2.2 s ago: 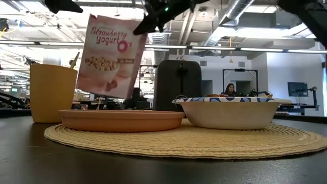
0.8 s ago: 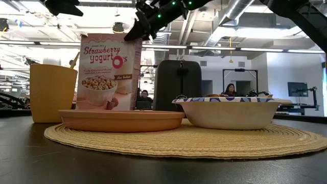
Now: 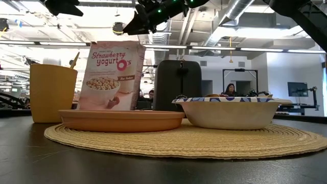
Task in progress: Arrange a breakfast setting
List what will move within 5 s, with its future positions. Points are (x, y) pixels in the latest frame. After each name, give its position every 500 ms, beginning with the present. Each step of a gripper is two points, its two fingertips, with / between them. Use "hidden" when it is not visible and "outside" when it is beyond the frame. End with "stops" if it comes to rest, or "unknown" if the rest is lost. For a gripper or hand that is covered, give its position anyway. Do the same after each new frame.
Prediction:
robot's left gripper: (83, 15)/(79, 6) (83, 15)/(79, 6) (83, 15)/(79, 6) (91, 16)/(88, 7) (110, 11)/(108, 1) (122, 23)/(122, 14) (109, 28)/(107, 21) (105, 39)/(103, 30) (103, 45)/(99, 37) (108, 38)/(105, 28) (109, 41)/(107, 31)
robot's right gripper: (124, 31)/(129, 34) (124, 31)/(129, 34) (134, 19)/(137, 21) (175, 6)/(175, 13) (198, 26)/(199, 30) (188, 35)/(193, 40) (174, 55)/(183, 58) (174, 58)/(183, 62) (177, 60)/(186, 63) (178, 63)/(186, 64) (181, 65)/(184, 65)

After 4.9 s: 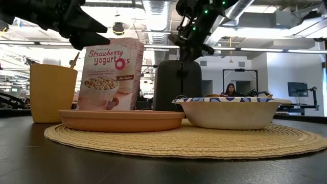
bagel half: hidden hidden hidden (174, 37) (155, 57) (136, 77) (123, 94) (118, 106) (115, 113) stops
robot's right gripper: (181, 66)/(184, 66) (181, 53)/(184, 54) (183, 30)/(186, 31) (182, 10)/(185, 12) (162, 18)/(164, 23) (147, 50)/(148, 56) (136, 84)/(138, 89) (138, 89)/(141, 98) (176, 51)/(179, 65) (212, 37)/(219, 44) (216, 62)/(227, 65)

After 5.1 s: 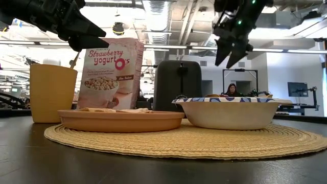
red apple: hidden hidden hidden hidden (220, 81) (219, 48) (199, 26) (175, 23) (165, 49) (166, 83) (168, 97)
robot's right gripper: (216, 66)/(227, 68) (216, 88)/(229, 88) (213, 99)/(226, 99) (216, 103)/(226, 103) (215, 76)/(224, 78) (219, 39)/(225, 47) (198, 17)/(200, 29) (172, 8)/(174, 19) (166, 46)/(169, 51) (168, 81)/(170, 82) (170, 97)/(172, 95)

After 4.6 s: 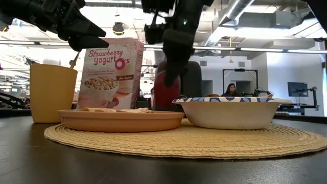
red apple: (167, 89) (168, 99) (170, 104) stops
wooden spoon: (65, 85) (65, 85) (65, 85) (65, 85) (65, 85) (65, 85) (65, 85) (65, 84) (65, 83) (65, 79) (68, 62)
robot's left gripper: (108, 44)/(106, 35) (108, 44)/(106, 35) (108, 44)/(106, 35) (108, 44)/(106, 35) (108, 44)/(106, 35) (109, 37)/(107, 26) (82, 52)/(79, 43) (81, 72)/(75, 65) (81, 72)/(76, 68) (80, 69)/(79, 68) (84, 54)/(84, 54)
robot's right gripper: (169, 86)/(171, 86) (170, 97)/(172, 95) (169, 97)/(172, 95) (172, 69)/(175, 72) (183, 31)/(184, 41) (206, 43)/(203, 54) (222, 52)/(214, 63) (222, 56)/(214, 66) (218, 52)/(211, 64) stops

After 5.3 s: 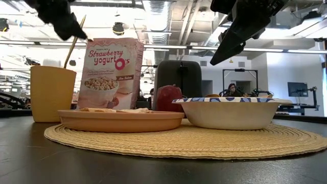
wooden spoon: (71, 52) (95, 11) (127, 5) (135, 7) (143, 9) (162, 22) (178, 36) (168, 44) (165, 47) (165, 47) (163, 41)
robot's left gripper: (86, 37)/(86, 37) outside outside outside outside (122, 3)/outside (123, 10)/(121, 2) (145, 29)/(146, 22) (149, 57)/(150, 56) (150, 55)/(150, 54) (144, 53)/(144, 53)
robot's right gripper: (218, 52)/(212, 64) (211, 45)/(206, 60) (169, 12)/(172, 30) (148, 11)/(154, 30) (149, 27)/(149, 28) (173, 39)/(174, 39) (202, 50)/(202, 50) (194, 53)/(194, 53) (192, 54)/(193, 54) (193, 54)/(193, 54) (201, 46)/(201, 47)

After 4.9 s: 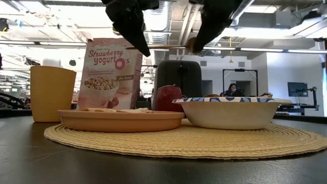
wooden spoon: (165, 47) (156, 16) hidden hidden hidden hidden hidden (290, 81) (298, 112) (303, 124) (304, 124)
robot's left gripper: (147, 55)/(147, 55) (141, 32)/(140, 32) outside outside outside (147, 25)/(146, 19) (152, 51)/(150, 47) (156, 56)/(154, 52) stops
robot's right gripper: (196, 51)/(196, 51) (201, 32)/(200, 34) outside outside outside outside (233, 25)/(233, 26) (260, 73)/(261, 74) (269, 103)/(270, 104) (273, 123)/(275, 123) (272, 127)/(277, 128)

